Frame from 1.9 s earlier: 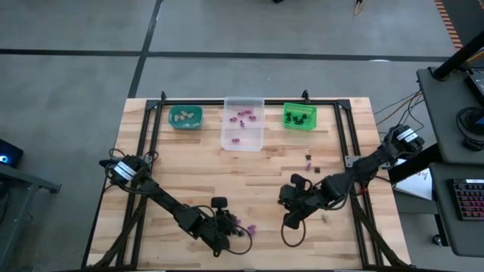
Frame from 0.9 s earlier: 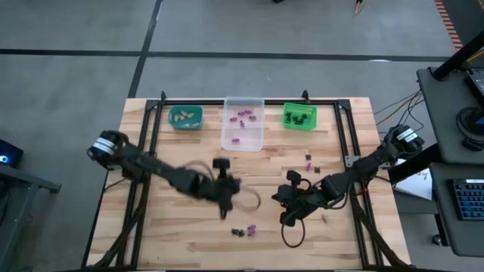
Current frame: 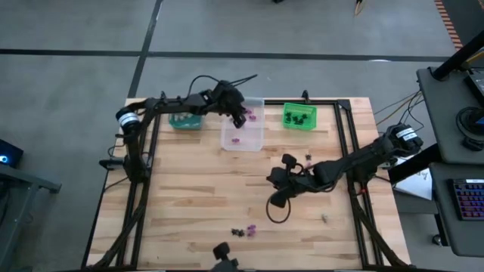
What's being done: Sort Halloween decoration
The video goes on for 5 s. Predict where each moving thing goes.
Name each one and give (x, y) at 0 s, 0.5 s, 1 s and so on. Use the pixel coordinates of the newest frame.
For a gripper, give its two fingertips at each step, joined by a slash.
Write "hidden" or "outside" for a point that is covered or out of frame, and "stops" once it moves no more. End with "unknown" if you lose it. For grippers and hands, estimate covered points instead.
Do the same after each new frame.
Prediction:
black toy spider: hidden hidden hidden hidden hidden hidden (291, 190) (278, 197) stops
robot's left gripper: (245, 111)/(245, 112) (244, 111)/(246, 115) (255, 125)/(257, 129) (251, 151)/(252, 156) (247, 164)/(248, 169) (246, 167)/(246, 173) (246, 167)/(246, 172) (246, 167)/(246, 172) (244, 169)/(245, 174) (246, 174)/(246, 175) (264, 181)/(264, 181)
robot's right gripper: (267, 179)/(267, 178) (267, 177)/(267, 177) (269, 178)/(269, 178) (269, 177)/(269, 177) (277, 180)/(277, 180) (291, 188)/(291, 188) (300, 187)/(300, 187) (274, 190)/(274, 190) (273, 194)/(273, 194) (278, 200)/(278, 200) (285, 205)/(285, 205)

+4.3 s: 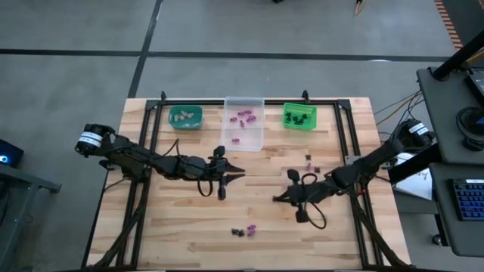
robot's left gripper: (245, 172)/(245, 175) (258, 179)/(258, 179) (266, 185)/(266, 185) (269, 192)/(269, 192) (272, 198)/(272, 198) (273, 197)/(273, 197) (272, 196)/(272, 196) (276, 201)/(276, 201) stops
robot's right gripper: (276, 201)/(276, 201) (282, 202)/(282, 202) (290, 206)/(290, 206) (287, 197)/(287, 197) (287, 198)/(287, 198) (284, 200)/(284, 200) (279, 205)/(279, 203) (282, 204)/(283, 195) stops

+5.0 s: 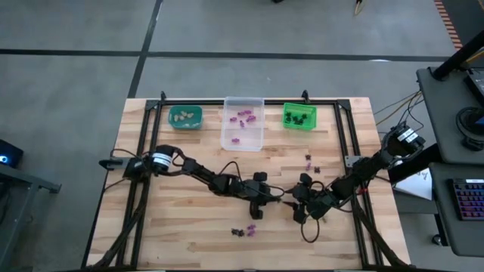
black toy spider: (278, 199) (279, 198) (279, 198) (279, 198) (279, 198) (279, 198) (279, 199) (279, 199) (277, 197) (268, 189) hidden
robot's left gripper: (276, 199)/(276, 199) (276, 197)/(276, 197) (276, 197)/(276, 197) (276, 197)/(276, 197) (276, 198)/(276, 198) (276, 198)/(276, 198) (276, 199)/(276, 199) (274, 199)/(274, 199) (274, 198)/(274, 198) (263, 182)/(263, 182) (239, 164)/(239, 164)
robot's right gripper: (283, 202)/(285, 193) (282, 202)/(285, 193) (279, 202)/(283, 196) (278, 203)/(282, 199) (278, 205)/(281, 202) (279, 203)/(281, 202) (279, 202)/(280, 202) (279, 201)/(279, 201) (278, 200)/(278, 200) (273, 194)/(273, 194) (255, 162)/(255, 162)

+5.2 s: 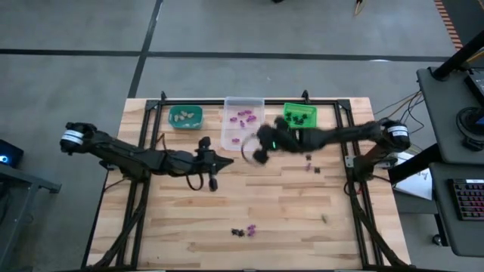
robot's right gripper: (257, 138)/(257, 138) (295, 105)/(295, 105) (303, 114)/(303, 114) (302, 114)/(303, 113) (299, 111)/(302, 108) (292, 122)/(296, 118) (282, 154)/(284, 150) (300, 183)/(302, 178) (311, 168)/(314, 164) (308, 167)/(312, 164) (305, 166)/(309, 164)

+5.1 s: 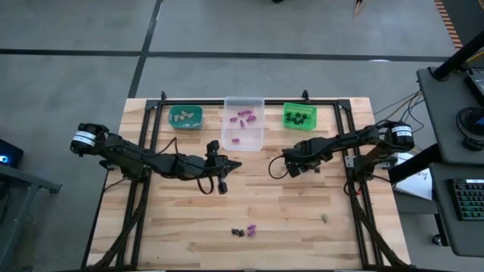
robot's left gripper: (241, 164)/(241, 164) (241, 167)/(241, 167) (241, 168)/(241, 168) (237, 179)/(237, 179) (229, 180)/(229, 180) (228, 174)/(228, 174) (228, 174)/(228, 174) (228, 175)/(228, 175) stops
robot's right gripper: (305, 166)/(307, 165) (306, 165)/(306, 165) (289, 159)/(289, 158) (251, 147)/(251, 147) (237, 117)/(237, 116) (235, 118)/(235, 118) (234, 121)/(234, 121) (236, 123)/(236, 122) (235, 126)/(239, 120) (251, 144)/(253, 137) (269, 182)/(270, 173)

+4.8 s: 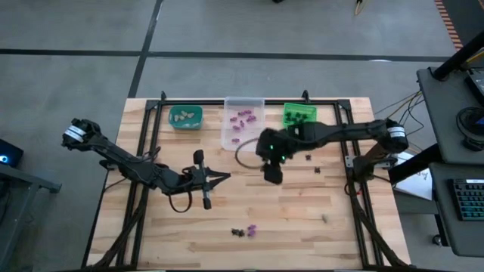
robot's right gripper: (261, 169)/(262, 161) (285, 206)/(284, 196) (326, 218)/(324, 208) (334, 223)/(331, 215) (331, 219)/(328, 211) (330, 219)/(328, 211) (327, 221)/(325, 213) (329, 222)/(326, 214) (331, 219)/(327, 212) (328, 221)/(324, 215) (326, 221)/(324, 217)

